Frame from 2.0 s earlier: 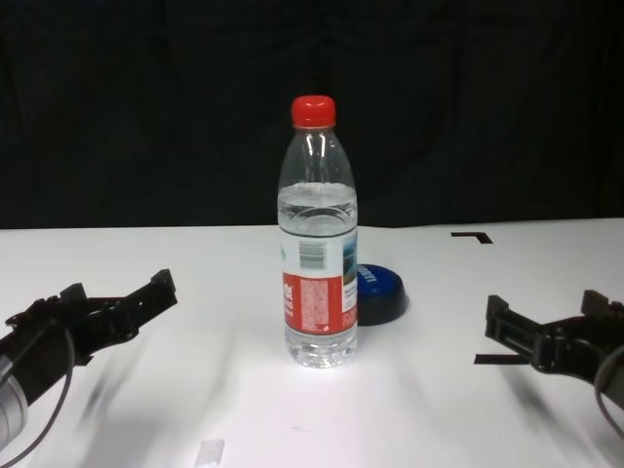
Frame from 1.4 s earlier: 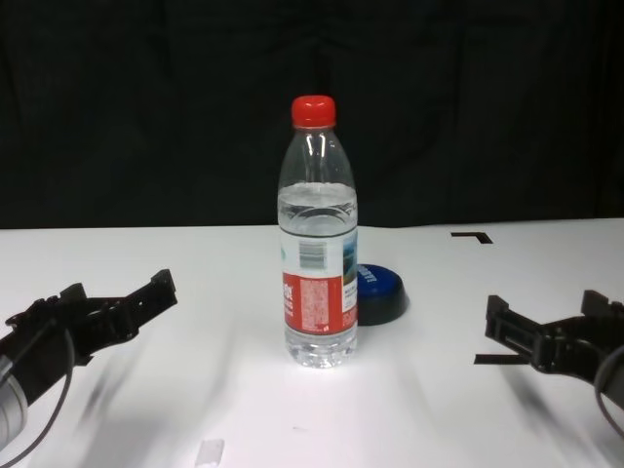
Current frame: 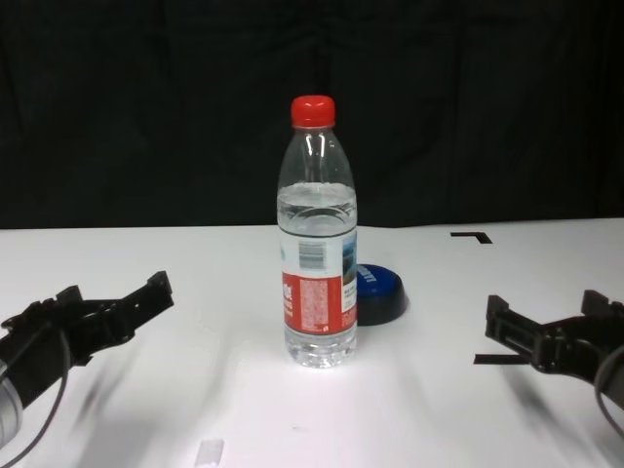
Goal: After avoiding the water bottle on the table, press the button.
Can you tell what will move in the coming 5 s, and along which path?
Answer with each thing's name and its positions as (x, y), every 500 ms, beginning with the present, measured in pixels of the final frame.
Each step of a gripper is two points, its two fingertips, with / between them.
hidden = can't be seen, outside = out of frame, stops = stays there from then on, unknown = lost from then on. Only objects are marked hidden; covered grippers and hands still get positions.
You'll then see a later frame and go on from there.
robot's left gripper: (42, 260)/(132, 267) (30, 248)/(122, 259) (25, 235)/(116, 249) (24, 222)/(114, 240) (32, 211)/(119, 231) (52, 201)/(135, 225) (71, 192)/(152, 218) (92, 183)/(169, 212) (117, 178)/(191, 208) (142, 178)/(216, 209) (166, 187)/(240, 218)

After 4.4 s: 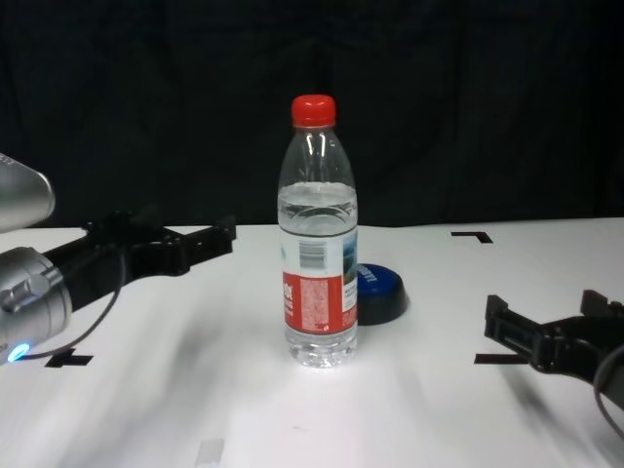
robot's left gripper: (137, 178)/(211, 208) (162, 185)/(235, 216) (182, 194)/(256, 225) (193, 196)/(266, 227) (196, 196)/(270, 227) (194, 195)/(267, 226) (174, 195)/(248, 225) (128, 188)/(206, 218) (71, 175)/(153, 204) (26, 175)/(113, 202) (6, 190)/(96, 216)

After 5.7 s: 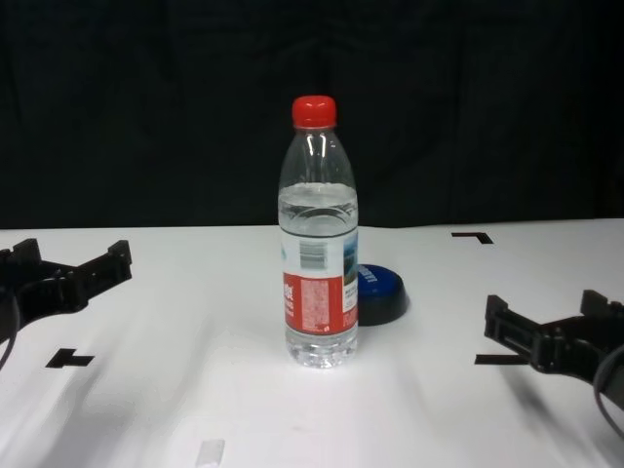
robot's left gripper: (5, 211)/(97, 234) (10, 211)/(101, 234) (25, 195)/(113, 221) (41, 173)/(125, 203) (61, 155)/(140, 187) (91, 142)/(165, 177) (126, 137)/(195, 174) (152, 139)/(218, 175) (166, 142)/(231, 178) (175, 145)/(239, 181) (179, 146)/(242, 182)

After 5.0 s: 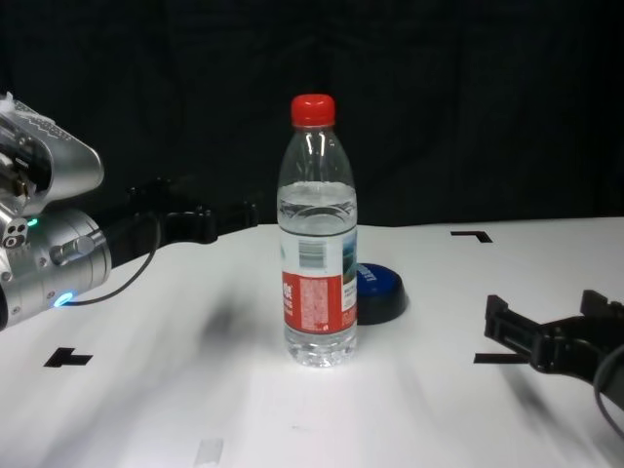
robot's left gripper: (179, 146)/(242, 182) (163, 143)/(228, 178) (123, 138)/(192, 172) (77, 138)/(153, 171) (48, 147)/(129, 178) (35, 156)/(119, 186) (26, 164)/(112, 194) (13, 174)/(101, 204) outside/(89, 215) outside/(83, 227) outside/(84, 232)

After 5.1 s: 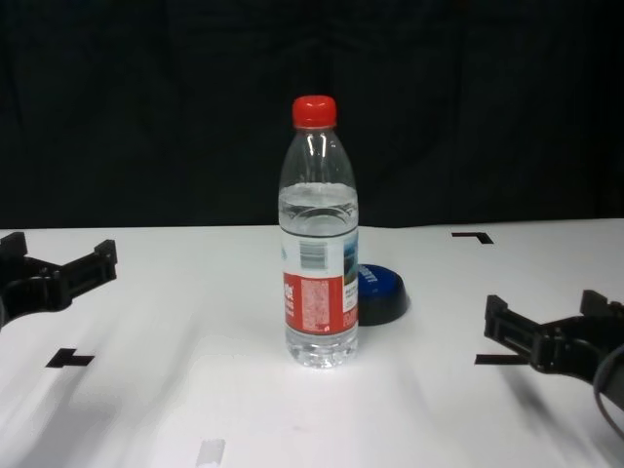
robot's right gripper: (482, 286)/(571, 284) (482, 286)/(571, 284) (482, 286)/(572, 283) (484, 279)/(573, 278) (487, 263)/(574, 261) (489, 247)/(574, 245) (486, 236)/(570, 233) (482, 233)/(565, 229) (470, 234)/(551, 228) (458, 234)/(536, 227) (448, 229)/(525, 222)

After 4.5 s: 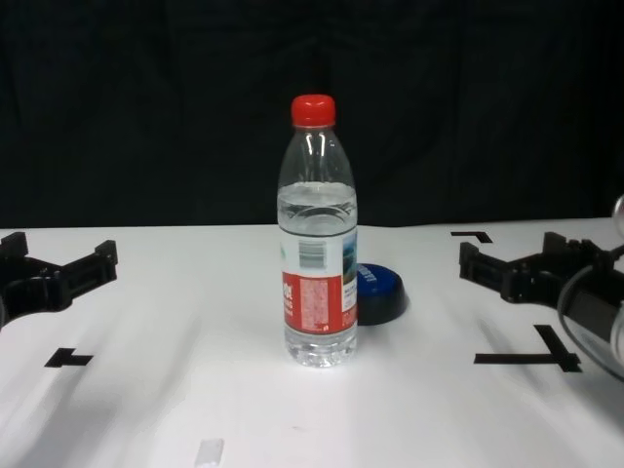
robot's right gripper: (458, 234)/(536, 227) (448, 229)/(525, 222) (436, 224)/(511, 216) (425, 221)/(499, 213) (422, 216)/(496, 208) (422, 211)/(496, 202) (421, 208)/(495, 199) (413, 201)/(485, 192) (402, 199)/(471, 189) (391, 203)/(459, 192) (384, 211)/(451, 198)

